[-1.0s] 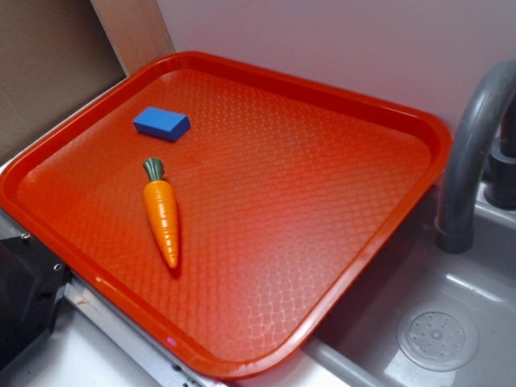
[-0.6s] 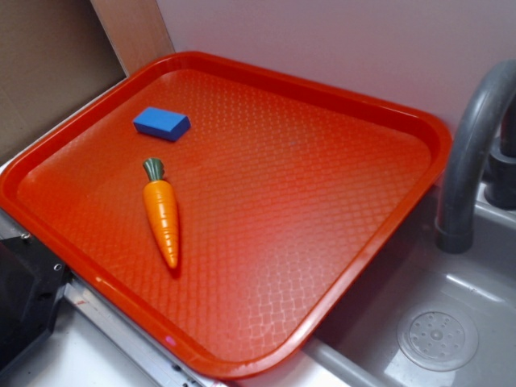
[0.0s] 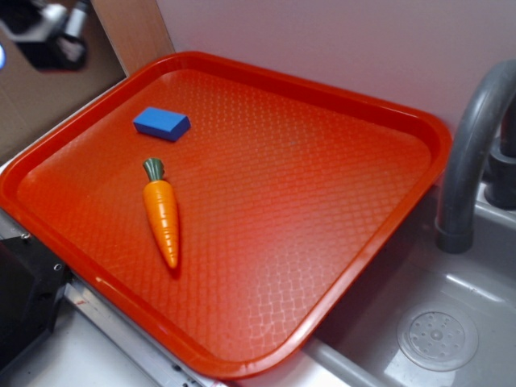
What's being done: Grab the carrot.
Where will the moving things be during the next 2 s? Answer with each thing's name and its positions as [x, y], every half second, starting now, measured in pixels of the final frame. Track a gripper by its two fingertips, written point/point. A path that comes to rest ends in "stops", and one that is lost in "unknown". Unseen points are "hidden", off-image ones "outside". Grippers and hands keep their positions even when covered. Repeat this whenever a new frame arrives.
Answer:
robot's right gripper: [11, 63]/[77, 63] [98, 131]/[165, 119] [139, 182]/[203, 179] [152, 204]/[214, 203] [165, 208]/[215, 207]

